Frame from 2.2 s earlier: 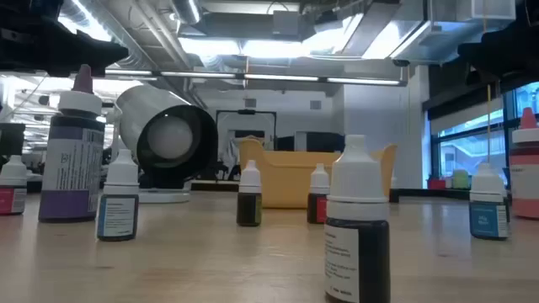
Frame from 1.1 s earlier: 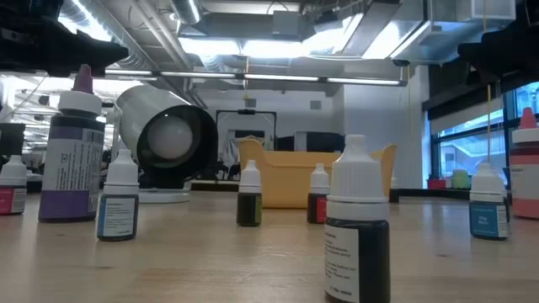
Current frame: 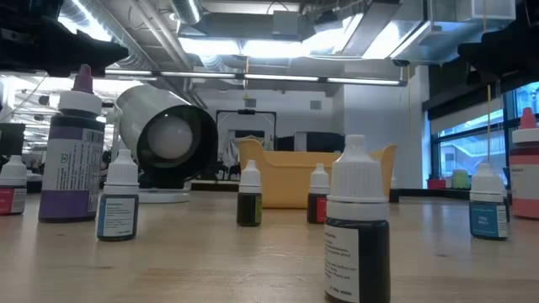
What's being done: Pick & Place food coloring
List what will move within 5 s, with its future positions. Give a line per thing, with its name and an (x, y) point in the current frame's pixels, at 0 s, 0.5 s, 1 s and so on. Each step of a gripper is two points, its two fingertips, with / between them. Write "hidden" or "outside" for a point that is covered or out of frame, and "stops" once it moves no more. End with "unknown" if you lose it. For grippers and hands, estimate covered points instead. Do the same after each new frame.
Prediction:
robot's right gripper: (485, 37)/(461, 47) (485, 37)/(461, 47) (485, 37)/(461, 47) (485, 37)/(461, 47) (485, 37)/(461, 47) (485, 37)/(461, 47) (485, 37)/(461, 47) (485, 37)/(461, 47) (485, 35)/(461, 48) (490, 18)/(449, 53) outside/(450, 11)

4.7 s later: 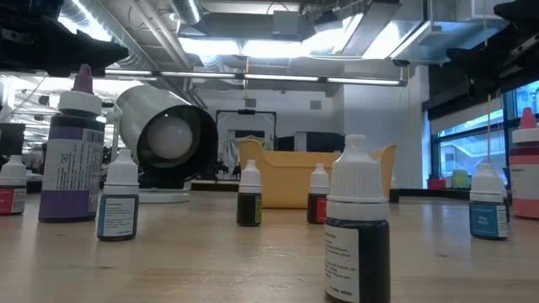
small dark dropper bottle: (393, 189) (393, 189) (393, 189) (393, 189) (393, 189) (393, 189) (393, 173) (392, 154) (316, 93) (275, 150) hidden
robot's right gripper: (499, 7)/(449, 50) outside/(436, 30) (417, 56)/(418, 70) (393, 123)/(397, 130) (384, 165)/(389, 165) (390, 191)/(395, 187) (393, 191)/(394, 189) (387, 161)/(388, 160) (316, 93)/(317, 94) (274, 151)/(275, 152) (271, 173)/(272, 173)

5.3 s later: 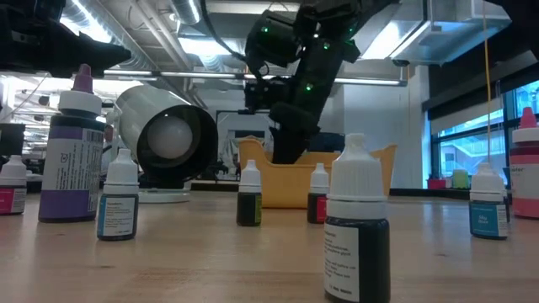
large pink food coloring bottle: (530, 165) (530, 165) (530, 165) (530, 165) (530, 165) (530, 165) (530, 165) (530, 165) (530, 165) (489, 135) (394, 90)
robot's right gripper: (272, 180)/(274, 179) (271, 179)/(273, 178) (276, 154)/(277, 153) (346, 77)/(341, 80) (451, 63)/(439, 71) (513, 76)/(506, 83) (505, 81)/(500, 86) (529, 109)/(522, 111) (537, 146)/(531, 147) (508, 124)/(503, 127) (381, 53)/(381, 59)

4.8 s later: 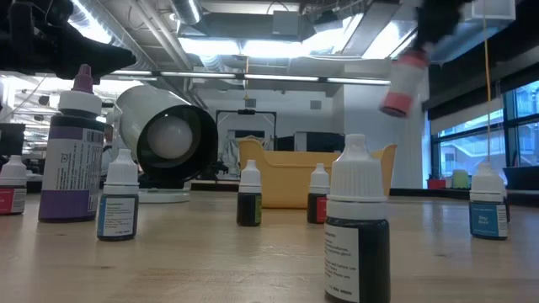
large pink food coloring bottle: (407, 75) (369, 121) (339, 158) (340, 162) stops
robot's right gripper: (413, 51)/(413, 59) (357, 102)/(357, 105) (342, 139)/(342, 139) (342, 145)/(341, 145) (344, 145)/(343, 145) (338, 119)/(338, 120) (392, 6)/(378, 30) (527, 12)/(491, 33) outside/(517, 148) (505, 196)/(479, 182) (504, 207)/(492, 202)

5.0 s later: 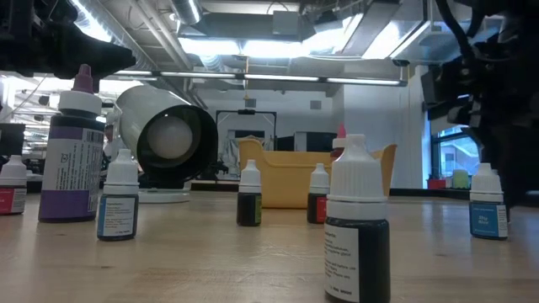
small dark dropper bottle: (499, 198) (406, 93) (319, 72) (291, 133) hidden hidden hidden hidden hidden hidden hidden
robot's right gripper: (504, 207)/(492, 202) (437, 104)/(431, 105) (310, 65)/(309, 68) (289, 135)/(289, 136) (281, 176)/(282, 176) (279, 184)/(279, 184) (282, 172)/(282, 173) (345, 103)/(340, 109) (537, 64)/(495, 80) outside (507, 87)/(465, 87)

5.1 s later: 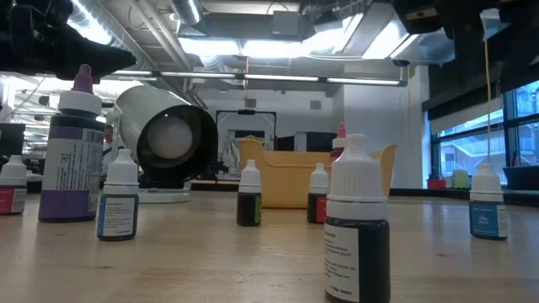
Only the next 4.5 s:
robot's right gripper: (503, 82)/(461, 83) outside/(531, 85) outside outside outside outside outside outside outside (396, 54)/(395, 62)

